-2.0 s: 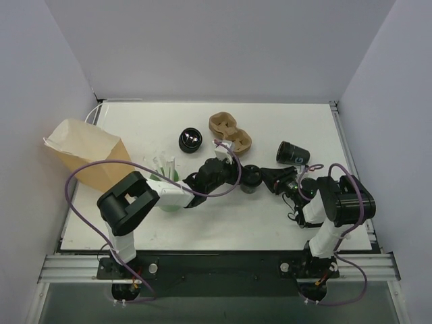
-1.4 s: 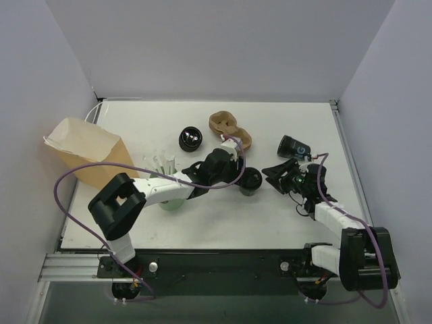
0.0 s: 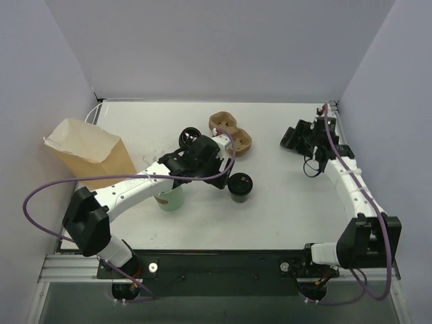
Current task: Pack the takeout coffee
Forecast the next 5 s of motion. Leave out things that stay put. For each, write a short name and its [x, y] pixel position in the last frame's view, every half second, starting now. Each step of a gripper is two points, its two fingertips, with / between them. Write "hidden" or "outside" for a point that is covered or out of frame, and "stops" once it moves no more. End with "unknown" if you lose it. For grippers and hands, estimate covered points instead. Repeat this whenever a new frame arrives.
black cup without lid: [296, 140] [298, 138] [298, 137] [298, 135] [298, 132] [300, 137] [299, 149] [288, 166] [282, 172] [277, 170] [272, 147]
robot's left gripper: [209, 171]/[228, 181] [197, 174]/[217, 188] [193, 171]/[214, 187] [187, 170]/[208, 186] [184, 168]/[205, 185] [187, 169]/[208, 185] [190, 172]/[211, 188] [190, 175]/[211, 191] [194, 177]/[214, 192] [188, 177]/[209, 192] [184, 175]/[205, 190]
robot's right gripper: [289, 143]/[302, 149] [298, 121]/[315, 125] [287, 111]/[303, 114] [292, 126]/[304, 126] [309, 134]/[309, 134] [315, 146]/[315, 146] [308, 154]/[309, 155] [309, 144]/[314, 148] [283, 162]/[296, 162] [275, 171]/[288, 164] [280, 150]/[280, 150]

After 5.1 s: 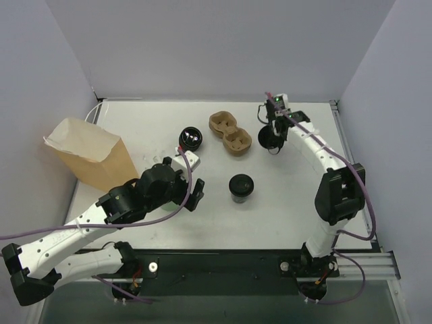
black cup without lid: [271, 137] [284, 158] [287, 160] [290, 162] stops
robot's left gripper: [182, 179]/[203, 194] [179, 187]/[199, 202] [179, 187]/[199, 202] [179, 187]/[199, 202] [185, 186]/[204, 201] [212, 168]/[230, 177] [220, 172]/[237, 179] [223, 175]/[237, 182] [226, 174]/[239, 180] [229, 174]/[239, 180] [234, 174]/[242, 179]
robot's right gripper: [281, 139]/[282, 139] [292, 167]/[293, 167] [291, 169]/[292, 170] [298, 170]/[299, 170] [298, 157]/[307, 162] [265, 178]/[275, 182] [252, 188]/[258, 191] [251, 186]/[254, 188] [251, 185]/[254, 187] [253, 181]/[255, 183] [253, 176]/[255, 178]

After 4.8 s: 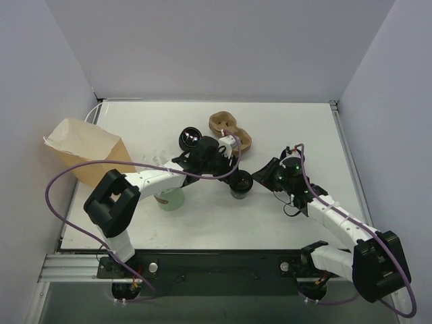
black coffee cup with lid: [240, 184] [241, 184] [240, 184] [243, 186] [243, 186] [244, 186] [247, 190] stops
robot's left gripper: [232, 174]/[241, 179] [233, 174]/[242, 179] [232, 175]/[240, 179] [234, 177]/[243, 180] [233, 178]/[242, 180] [234, 180]/[243, 182] [238, 182]/[246, 185] stops
robot's right gripper: [253, 177]/[255, 178] [252, 179]/[253, 180] [253, 181]/[257, 184] [247, 187]/[256, 191] [245, 185]/[251, 187] [253, 184]/[259, 188] [257, 181]/[262, 185] [259, 177]/[265, 181] [253, 186]/[258, 190] stops

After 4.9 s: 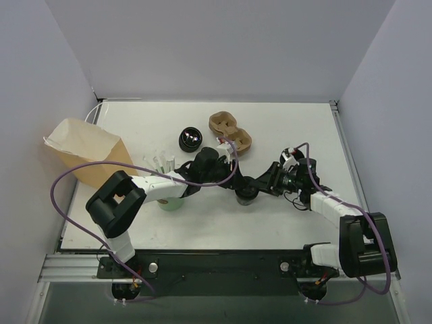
robot's left gripper: [239, 182]/[247, 185] [238, 181]/[246, 184] [230, 176]/[240, 179] [228, 179]/[237, 182] [231, 182]/[237, 184] [236, 182]/[240, 183] [230, 183]/[239, 185] [227, 194]/[236, 196] [231, 189]/[239, 190] [235, 190]/[238, 190] [235, 186]/[239, 185]

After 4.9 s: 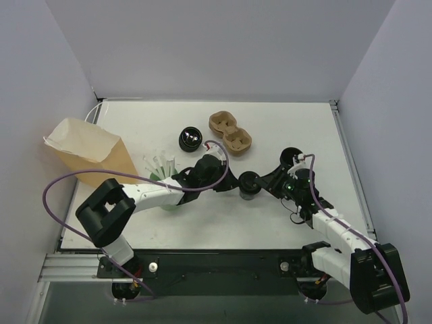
black coffee cup with lid: [250, 185] [246, 186] [243, 194] [243, 194] [246, 194] [247, 194] [247, 194] [247, 195] [248, 201] stops
robot's left gripper: [236, 185]/[239, 185] [224, 178]/[231, 179] [226, 183]/[234, 184] [229, 185]/[234, 186] [231, 188]/[235, 189] [234, 189]/[236, 189] [234, 193]/[237, 193] [211, 192]/[219, 193] [199, 183]/[220, 189] [181, 197]/[199, 208] [173, 200]/[190, 211]
robot's right gripper: [256, 184]/[259, 186] [253, 183]/[257, 185] [249, 190]/[253, 190] [249, 190]/[253, 191] [252, 191]/[255, 192] [253, 190]/[257, 192] [254, 189]/[258, 190] [254, 191]/[258, 193] [256, 193]/[270, 198] [254, 196]/[275, 194] [239, 202]/[260, 195]

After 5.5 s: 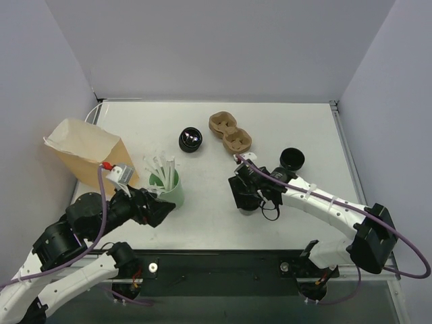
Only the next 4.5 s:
black coffee cup with lid: [248, 201] [268, 204] [291, 206] [311, 209] stops
brown paper bag: [93, 157] [93, 157] [93, 157] [93, 157] [93, 157] [95, 156] [96, 138] [126, 118] [219, 153] [219, 156]
robot's left gripper: [158, 195]/[176, 203] [141, 188]/[164, 193] [118, 162]/[149, 163] [87, 148]/[118, 147] [94, 143]/[118, 143] [104, 154]/[116, 154] [94, 120]/[94, 120] [121, 93]/[121, 93] [223, 139]/[223, 139] [237, 152]/[237, 152]
robot's right gripper: [241, 201]/[258, 195] [277, 205]/[295, 207] [302, 202]/[320, 211] [300, 198]/[324, 209] [302, 184]/[327, 195] [300, 181]/[326, 191] [299, 181]/[324, 191] [301, 181]/[326, 191] [305, 187]/[331, 196] [307, 189]/[334, 199]

